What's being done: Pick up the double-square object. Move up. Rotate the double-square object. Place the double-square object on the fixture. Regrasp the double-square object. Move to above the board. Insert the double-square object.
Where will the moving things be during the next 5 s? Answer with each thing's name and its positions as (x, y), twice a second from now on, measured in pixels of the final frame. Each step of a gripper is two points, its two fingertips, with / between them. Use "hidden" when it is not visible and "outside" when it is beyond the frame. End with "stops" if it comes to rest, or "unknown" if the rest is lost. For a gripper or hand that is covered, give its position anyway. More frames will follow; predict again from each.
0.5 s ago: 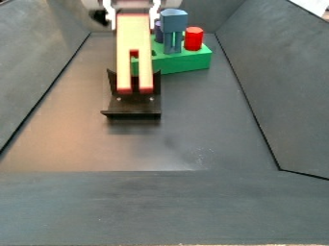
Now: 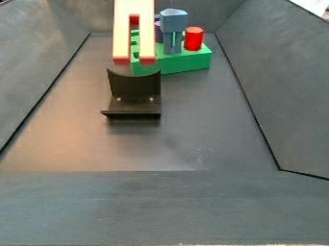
red double-square peg: (134, 21) (148, 13) (162, 5) hidden hidden hidden hidden (158, 2) (150, 4) (143, 6) (140, 7)

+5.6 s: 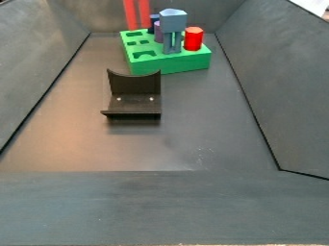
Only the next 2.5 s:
red double-square peg: (136, 7) (131, 12) (136, 16) (133, 16) (133, 19) (134, 22)
gripper: outside outside outside outside (122, 2)/outside (124, 10)/(137, 8)

